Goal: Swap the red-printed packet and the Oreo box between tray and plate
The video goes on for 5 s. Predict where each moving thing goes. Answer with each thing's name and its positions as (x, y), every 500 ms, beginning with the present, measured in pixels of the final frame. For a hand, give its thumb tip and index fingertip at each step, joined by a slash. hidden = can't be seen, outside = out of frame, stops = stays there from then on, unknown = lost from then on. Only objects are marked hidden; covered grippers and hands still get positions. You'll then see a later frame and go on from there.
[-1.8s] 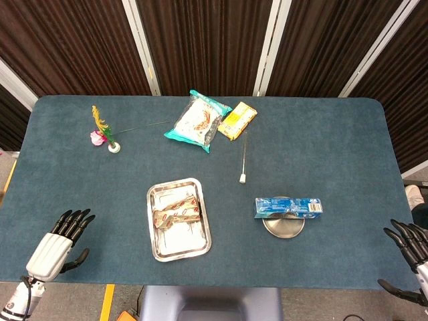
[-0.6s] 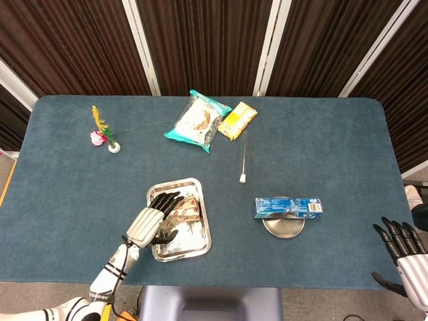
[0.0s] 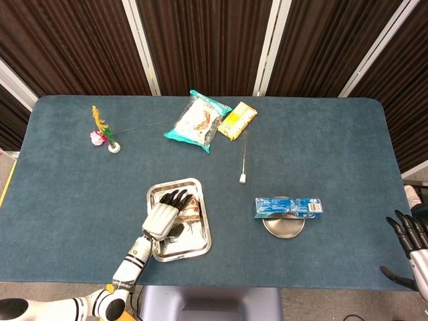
red-printed packet: (177, 212) (179, 195) (204, 169) (232, 176) (238, 183) stops
blue Oreo box: (288, 208) (288, 208) (288, 208) (288, 208) (288, 208) (288, 208) (288, 208) (284, 208) (265, 220) (239, 248) (235, 252)
left robot hand: (183, 225)/(192, 195) (185, 203)/(187, 187) (209, 178)/(212, 160) (234, 182)/(244, 154) (225, 192)/(237, 160) (180, 200)/(189, 166) (124, 203)/(126, 168) (114, 202)/(114, 167) (112, 199)/(110, 164) (110, 199)/(108, 164) (108, 198)/(104, 163)
right robot hand: (381, 267)/(387, 217) (383, 266)/(389, 215) (381, 258)/(387, 208) (384, 253)/(392, 202) (363, 244)/(364, 196) (328, 232)/(320, 188) (296, 220)/(286, 186) (288, 220)/(282, 196) (273, 232)/(266, 208) (253, 260)/(234, 228) (263, 242)/(243, 202)

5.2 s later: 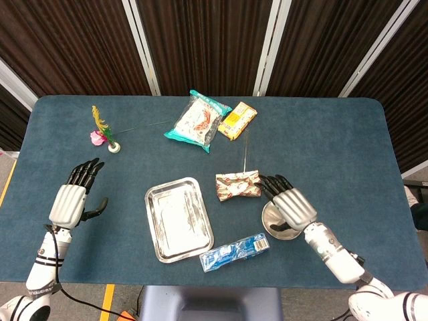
red-printed packet: (238, 185) (239, 185) (247, 189) (280, 199) (284, 211) stops
blue Oreo box: (235, 252) (235, 252) (235, 252) (235, 252) (235, 252) (235, 252) (235, 252) (235, 252) (235, 252) (232, 248) (213, 226)
left robot hand: (107, 197)/(104, 162) (103, 198)/(101, 163) (100, 201)/(99, 167) (108, 209)/(111, 174) (120, 223)/(128, 190) (148, 257)/(167, 225) (204, 282)/(225, 247) (231, 283)/(251, 250) (230, 270)/(247, 240) (226, 262)/(239, 238) (208, 239)/(219, 217)
right robot hand: (271, 227)/(255, 184) (241, 205)/(225, 170) (237, 199)/(229, 176) (271, 208)/(261, 185) (279, 223)/(261, 189) (316, 235)/(306, 190) (346, 247)/(348, 199) (355, 248)/(360, 198) (356, 248)/(360, 198) (357, 247)/(362, 197) (354, 249)/(357, 199)

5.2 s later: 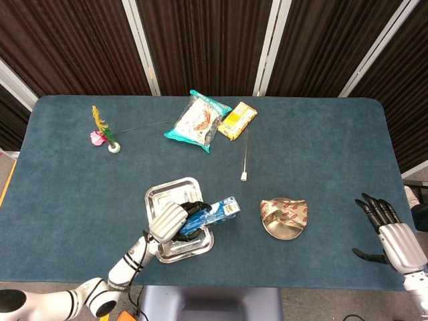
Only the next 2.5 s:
blue Oreo box: (206, 217) (175, 215) (174, 217) (180, 218) stops
left robot hand: (201, 230)/(211, 209) (172, 225)/(177, 203) (171, 228)/(175, 205) (182, 225)/(182, 199) (182, 220)/(183, 187) (132, 230)/(133, 194)
right robot hand: (352, 249)/(355, 200) (348, 254)/(349, 205) (346, 257)/(346, 208) stops

